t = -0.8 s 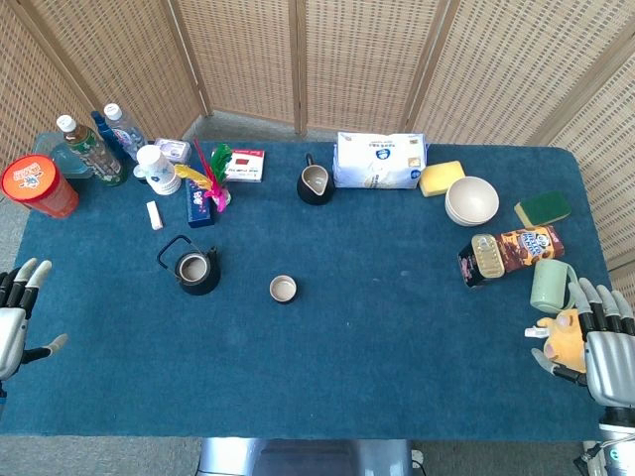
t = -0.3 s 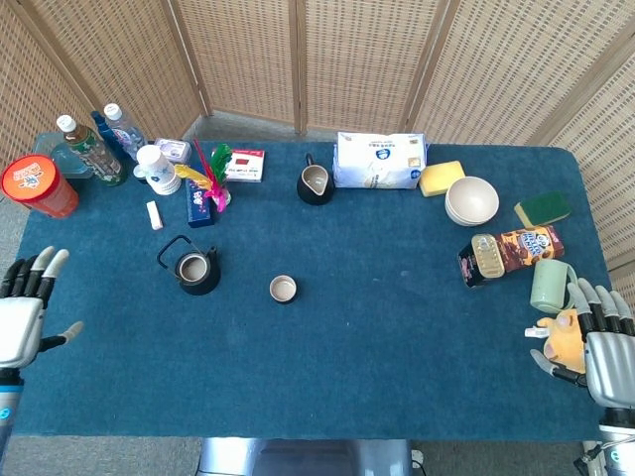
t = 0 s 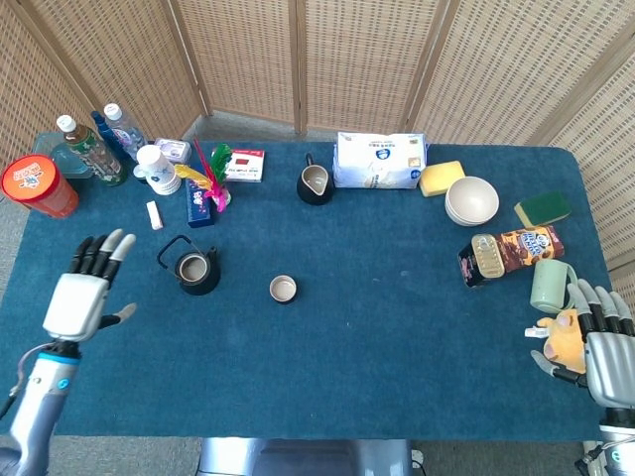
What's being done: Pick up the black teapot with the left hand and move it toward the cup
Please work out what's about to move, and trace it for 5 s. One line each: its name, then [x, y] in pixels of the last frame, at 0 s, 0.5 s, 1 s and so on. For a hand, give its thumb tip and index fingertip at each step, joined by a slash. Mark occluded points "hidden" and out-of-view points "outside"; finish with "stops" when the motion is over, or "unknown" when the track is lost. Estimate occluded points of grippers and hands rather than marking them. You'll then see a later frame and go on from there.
black teapot: [195, 269] [195, 269] [195, 269] [189, 261] [178, 249] [174, 245] stops
left robot hand: [134, 306]/[133, 237] [192, 295]/[208, 231] [202, 290]/[219, 228] [195, 281]/[211, 218] [168, 261]/[178, 198] [142, 244]/[144, 178] [146, 246]/[149, 178] [154, 239]/[157, 171] [162, 233]/[166, 172] [170, 230]/[174, 189] [173, 224]/[177, 202]

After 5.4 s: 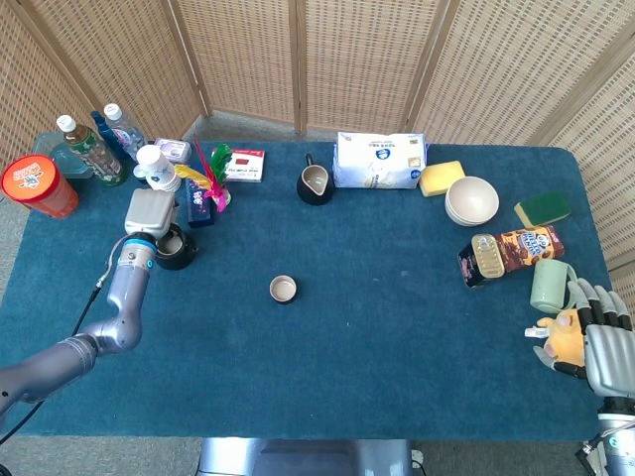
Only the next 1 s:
black teapot: [174, 245] [177, 242] [196, 253]
left robot hand: [176, 214]/[177, 204] [183, 216]/[184, 205] [207, 235]/[208, 224]

